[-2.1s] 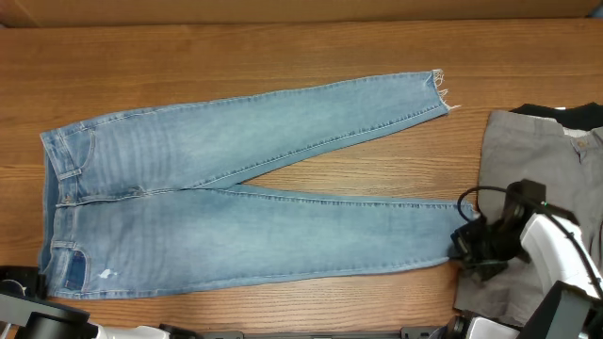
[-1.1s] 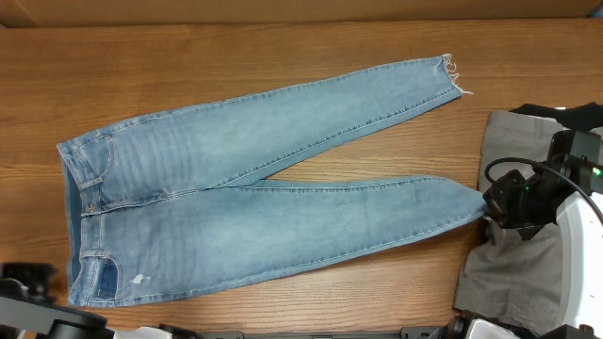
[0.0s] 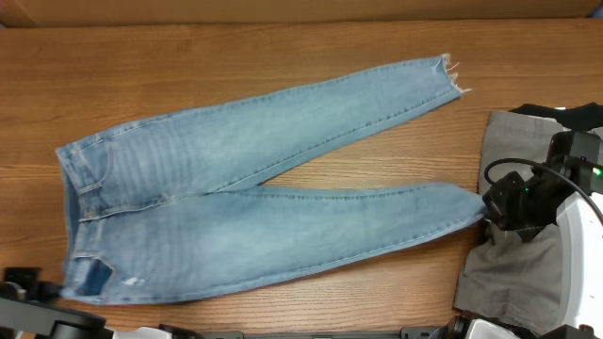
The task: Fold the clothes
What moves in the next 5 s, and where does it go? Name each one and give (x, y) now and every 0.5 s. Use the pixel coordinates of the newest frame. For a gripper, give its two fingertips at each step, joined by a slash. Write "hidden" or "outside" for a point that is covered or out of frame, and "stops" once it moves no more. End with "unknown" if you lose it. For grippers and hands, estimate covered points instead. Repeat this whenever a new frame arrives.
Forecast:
light blue jeans: (243, 191) (230, 190) (225, 180) (228, 176) (225, 173) (222, 172) (219, 172) (215, 174) stops
robot's left gripper: (59, 292)/(59, 291) outside outside (6, 226)/(7, 225) (11, 226)/(12, 225) (7, 225)/(8, 223) (2, 230)/(6, 224) outside/(13, 205) (4, 240)/(26, 205) (66, 211)/(74, 201) (94, 221)/(103, 211)
robot's right gripper: (484, 213)/(484, 213) (503, 184)/(503, 184) (471, 123)/(471, 124) (444, 109)/(444, 109) (432, 91)/(432, 91) (425, 89)/(425, 89) (412, 71)/(430, 92) (403, 90)/(429, 110) (400, 111)/(430, 129) (418, 105)/(443, 119) (416, 104)/(431, 113)

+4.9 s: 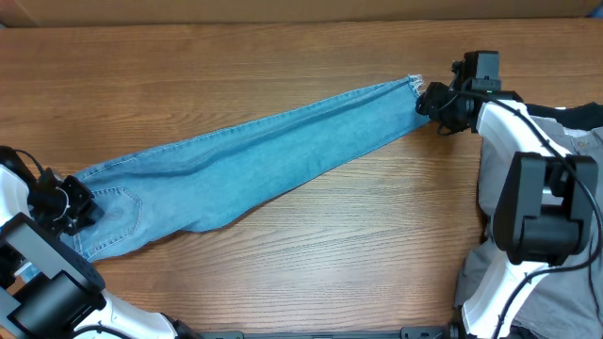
light blue jeans: (213, 174) (213, 174) (217, 174) (224, 173) (224, 173) (227, 173) (242, 169) (251, 168) stops
robot's left gripper: (95, 221)/(103, 211) (93, 222)/(103, 211) (90, 223)/(102, 209) (86, 226)/(101, 209) (85, 227)/(102, 209) (85, 227)/(102, 209) (83, 225)/(101, 205) (83, 214)/(96, 201) (87, 208)/(100, 194) (96, 205)/(108, 194) (97, 207)/(109, 196)
robot's right gripper: (417, 103)/(434, 112) (419, 111)/(422, 112) (435, 108)/(435, 108) (435, 100)/(461, 111) (426, 112)/(442, 119) (449, 113)/(449, 113) (445, 104)/(463, 117) (323, 188)/(342, 192) (257, 228)/(276, 230) (247, 219)/(265, 224) (247, 206)/(258, 208)

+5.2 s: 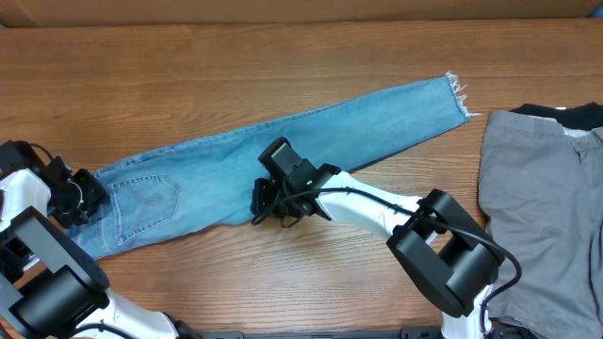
light blue jeans: (252, 169) (264, 166) (264, 166) (264, 166) (267, 168) (268, 168) (269, 168) (269, 168) (269, 168) (267, 168) (264, 170)
robot's left gripper: (98, 208)/(109, 196) (103, 209)/(115, 197) (102, 209)/(115, 197) (102, 209)/(115, 196) (105, 209)/(118, 196) (104, 209)/(117, 196) (104, 209)/(117, 196) (104, 210)/(118, 197) (108, 213)/(121, 199) (91, 181)/(106, 167) (132, 179)/(156, 167)
robot's right gripper: (255, 210)/(255, 210) (268, 200)/(291, 206) (244, 230)/(264, 236) (243, 226)/(256, 232) (272, 228)/(281, 232) (253, 230)/(275, 237) (304, 216)/(321, 224) (285, 194)/(286, 195) (313, 203)/(313, 203) (327, 168)/(327, 168) (353, 138)/(353, 138)

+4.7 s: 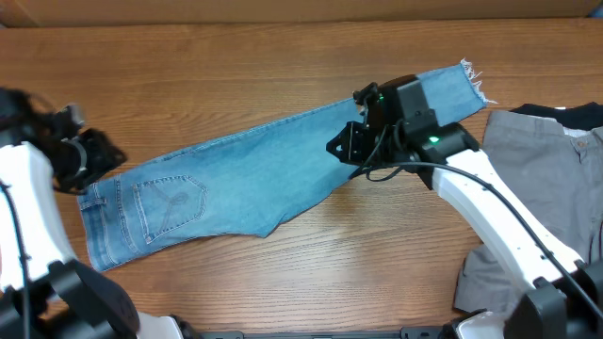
light blue jeans: (267, 169) (262, 171) (245, 175) (224, 177) (224, 177) (224, 177) (224, 177) (228, 175) (274, 159) (271, 160) (237, 171)
robot's left gripper: (109, 169)/(128, 156) (145, 213)/(156, 206) (117, 252)/(123, 245) (72, 230)/(87, 212) (54, 197)/(79, 172) (73, 202)/(100, 178) (74, 202)/(101, 178) (74, 201)/(100, 178) (57, 178)/(83, 155) (18, 134)/(48, 109) outside/(8, 67)
robot's right gripper: (329, 148)/(329, 149) (368, 139)/(368, 139) (374, 140)/(374, 140) (389, 116)/(392, 117) (442, 94)/(462, 107) (434, 101)/(454, 111) (430, 117)/(441, 122) (439, 114)/(439, 114) (491, 70)/(492, 70) (411, 60)/(411, 60) (257, 109)/(257, 109)

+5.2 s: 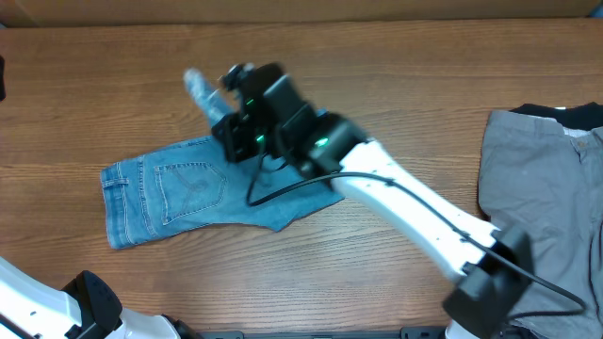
light blue jeans: (224, 175) (225, 176) (224, 177) (223, 180) (223, 180) (222, 180) (220, 181) (209, 185) (209, 185) (214, 189) (218, 194)
robot's left gripper: outside outside/(5, 53) outside/(8, 56) outside/(13, 60) (22, 91)/(61, 69) (162, 141)/(192, 133) (178, 214)/(190, 209) (163, 224)/(186, 212) (167, 218)/(193, 207) (164, 213)/(189, 205) (142, 250)/(151, 244)
robot's right gripper: (216, 133)/(216, 133) (171, 170)/(172, 169) (157, 166)/(157, 166) (132, 197)/(166, 181) (233, 142)/(269, 135) (310, 165)/(327, 163) (321, 192)/(323, 192) (341, 192)/(342, 192) (284, 164)/(284, 164) (290, 185)/(290, 185) (291, 186)/(291, 186)

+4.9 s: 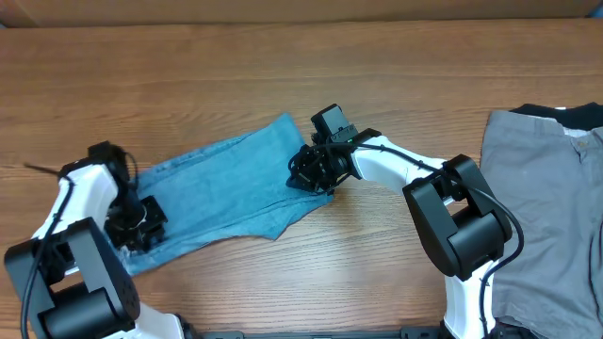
robot's left gripper: (148, 245)/(159, 238) (113, 267)/(117, 260) (161, 187)/(169, 182) (188, 189)/(196, 187) (189, 189)/(198, 185) (189, 189)/(199, 184) (188, 189)/(199, 184) (188, 189)/(200, 184) (189, 189)/(202, 183) (182, 194)/(200, 186) (142, 139)/(168, 131)
robot's right gripper: (291, 185)/(291, 185) (291, 186)/(291, 186) (291, 186)/(291, 186) (291, 186)/(291, 186) (280, 166)/(280, 166) (244, 228)/(244, 228) (275, 229)/(275, 229) (269, 178)/(270, 178) (258, 170)/(258, 170) (316, 130)/(316, 130) (301, 150)/(324, 147)

